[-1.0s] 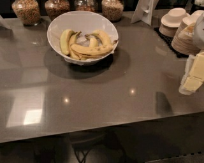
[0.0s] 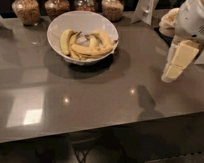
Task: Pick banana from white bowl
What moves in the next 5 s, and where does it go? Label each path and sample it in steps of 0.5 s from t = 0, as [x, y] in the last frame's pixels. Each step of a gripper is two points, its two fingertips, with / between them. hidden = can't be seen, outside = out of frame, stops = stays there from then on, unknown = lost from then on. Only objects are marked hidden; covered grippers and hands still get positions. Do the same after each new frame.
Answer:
robot gripper with yellow fingers: [166, 80]/[161, 24] [148, 72]/[142, 19] [130, 64]/[124, 15] [120, 60]/[113, 14] [111, 57]/[105, 16] [104, 56]/[99, 25] [97, 55]/[94, 40] [94, 57]/[92, 44] [92, 58]/[91, 46] [92, 58]/[90, 47] [92, 56]/[90, 48]

